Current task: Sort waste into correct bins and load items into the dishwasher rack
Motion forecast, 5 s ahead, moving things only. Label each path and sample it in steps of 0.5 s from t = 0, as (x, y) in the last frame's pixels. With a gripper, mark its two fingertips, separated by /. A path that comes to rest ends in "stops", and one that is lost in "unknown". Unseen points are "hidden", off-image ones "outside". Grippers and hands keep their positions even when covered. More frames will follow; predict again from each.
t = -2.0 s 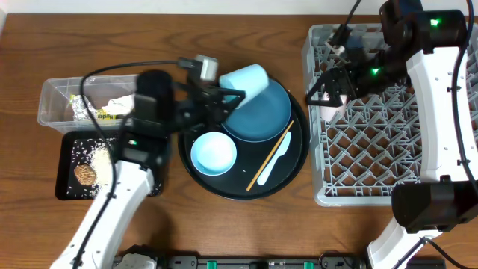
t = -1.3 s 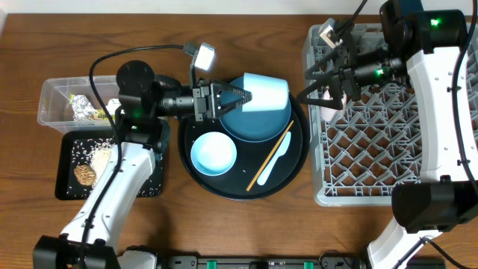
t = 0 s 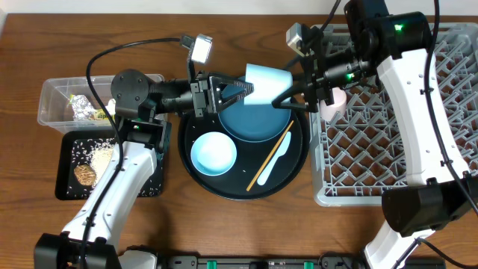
light blue cup: (268, 85) (273, 81) (283, 76) (344, 73) (370, 85) (378, 105) (391, 123) (409, 132) (407, 134) stops
robot's left gripper: (252, 86)/(252, 86) (252, 86)/(252, 86) (220, 69)/(221, 69) (222, 87)/(222, 85) (217, 116)/(218, 114) (216, 132)/(217, 131) (217, 142)/(218, 142) (216, 148)/(218, 147) (213, 150)/(215, 149) (213, 150)/(215, 149) (208, 153)/(221, 147)
robot's right gripper: (273, 102)/(274, 81) (273, 100)/(274, 84) (289, 85)/(295, 74) (346, 70)/(365, 71) (373, 90)/(395, 96) (383, 102)/(405, 109) (390, 122)/(411, 131) (402, 131)/(422, 141) (402, 129)/(422, 139) (400, 133)/(419, 142) (397, 130)/(422, 142)

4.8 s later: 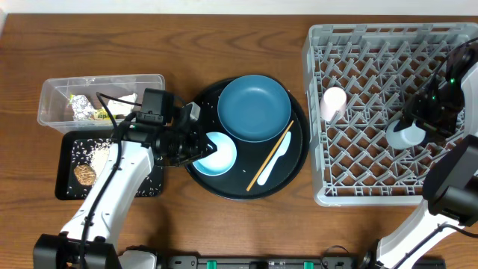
small light blue bowl: (214, 154) (214, 154) (214, 154) (214, 154) (214, 154) (214, 154) (217, 147) (229, 139) (249, 130) (253, 130) (257, 130)
robot's left gripper: (212, 151)/(217, 149) (207, 153)/(222, 146) (206, 135)/(218, 132) (177, 151)/(191, 147) (179, 156)/(193, 152) (193, 159)/(197, 158) (197, 160)/(197, 159) (199, 141)/(199, 141) (233, 133)/(233, 133) stops
robot's right gripper: (400, 131)/(419, 140) (393, 129)/(425, 144) (398, 100)/(430, 116) (329, 99)/(358, 101) (310, 105)/(339, 104) (311, 105)/(339, 104) (311, 107)/(340, 105) (302, 109)/(329, 106) (279, 113)/(306, 106) (268, 119)/(293, 109) (274, 123)/(285, 118)

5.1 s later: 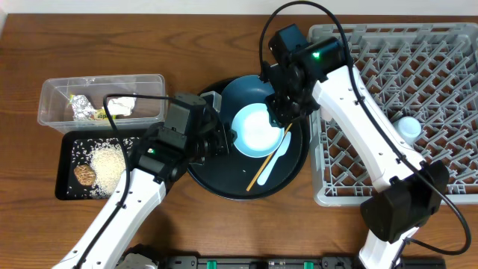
small light blue bowl: (258, 130) (256, 131) (255, 133) (255, 133) (257, 127) (267, 138) (280, 153) (283, 156) stops
robot's left gripper: (235, 136)/(236, 136) (232, 138)/(233, 138) (232, 138)/(233, 138) (232, 138)/(233, 138) (234, 132)/(235, 132) (223, 109)/(244, 112) (206, 127)/(208, 126) (244, 159)/(256, 158) (256, 169)/(271, 168) (257, 166)/(274, 165) (253, 168)/(271, 168)
robot's right gripper: (273, 123)/(285, 117) (273, 118)/(279, 115) (272, 121)/(278, 118) (272, 119)/(277, 117) (276, 116)/(276, 116) (300, 103)/(300, 103) (371, 98)/(371, 98) (359, 103)/(371, 103) (359, 104)/(371, 104) (360, 108)/(360, 108) (359, 107)/(359, 107)

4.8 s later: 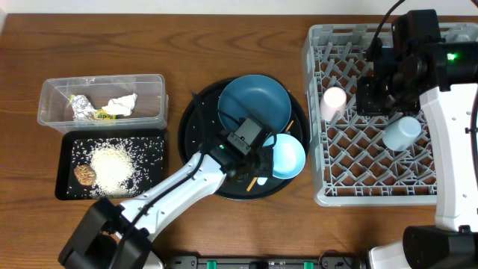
small light blue bowl: (283, 156) (283, 156) (282, 157) (283, 157) (287, 157) (290, 156) (293, 157) (296, 157) (297, 154) (295, 158) (309, 144)
robot's left gripper: (256, 166)/(273, 166) (253, 169)/(270, 169) (258, 166)/(269, 166) (263, 166)/(264, 166) (263, 165)/(264, 165) (272, 154)/(273, 154) (275, 157)/(276, 157) (273, 159)/(274, 159) (274, 157)/(274, 157) (275, 158)/(276, 157) (272, 152)/(273, 152)
robot's right gripper: (359, 107)/(359, 107) (359, 107)/(359, 107) (359, 107)/(359, 107) (359, 108)/(359, 108) (359, 109)/(359, 109) (314, 116)/(328, 111) (299, 128)/(311, 122) (297, 121)/(308, 115) (300, 133)/(310, 127) (305, 142)/(306, 142) (306, 141)/(306, 141)

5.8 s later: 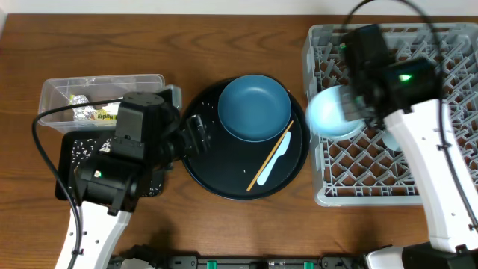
small light blue bowl: (336, 113) (429, 109) (477, 112) hidden (477, 157) (472, 153) (468, 151) (452, 149) (442, 148) hidden hidden
robot's left gripper: (189, 136)/(212, 128) (180, 142)/(215, 131) stops
robot's right gripper: (373, 100)/(373, 100) outside outside outside outside outside outside outside (427, 112)/(470, 119) (404, 74)/(447, 84) (329, 83)/(352, 84)

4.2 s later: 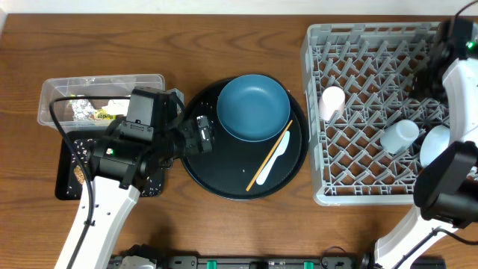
dark blue plate: (254, 108) (254, 108) (254, 108) (254, 108) (254, 108) (249, 109) (249, 104) (301, 82) (440, 76) (469, 67) hidden
robot's right gripper: (426, 93)/(471, 101) (378, 73)/(409, 81) (296, 83)/(317, 80) (258, 83)/(281, 73) (266, 96)/(287, 88) (274, 103)/(280, 100) (275, 90)/(275, 90) (348, 61)/(348, 61) outside outside outside

